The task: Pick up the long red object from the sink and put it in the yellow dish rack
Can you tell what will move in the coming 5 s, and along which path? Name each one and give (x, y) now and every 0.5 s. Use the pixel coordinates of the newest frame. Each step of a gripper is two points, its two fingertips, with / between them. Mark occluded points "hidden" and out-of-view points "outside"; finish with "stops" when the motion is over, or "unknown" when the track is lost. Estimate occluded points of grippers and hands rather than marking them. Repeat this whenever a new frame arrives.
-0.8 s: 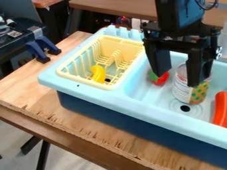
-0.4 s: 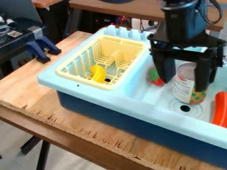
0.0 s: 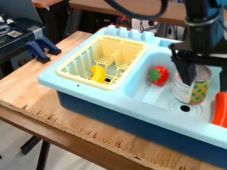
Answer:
long red toy sausage: (221, 112) (221, 112) (221, 112) (218, 114) (217, 111) (215, 103) (199, 66) (158, 34) (128, 34) (116, 46) (110, 53)
black robot gripper: (189, 84)/(226, 92) (201, 103)/(226, 112) (204, 116)/(226, 125) (205, 119)/(226, 127) (206, 112)/(226, 120) (206, 100)/(225, 108) (189, 60)/(209, 65) (149, 31)/(169, 32) (118, 31)/(139, 31) (108, 44)/(127, 43) (102, 52)/(120, 51)

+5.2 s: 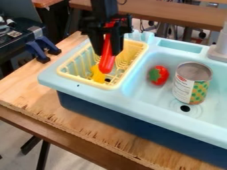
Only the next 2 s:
long red toy sausage: (108, 55) (107, 63) (114, 70) (115, 72) (115, 73)
black robot gripper: (99, 55)/(117, 54) (99, 64)/(116, 62) (107, 71)/(123, 68) (104, 70)/(125, 66) (102, 69)/(126, 65)

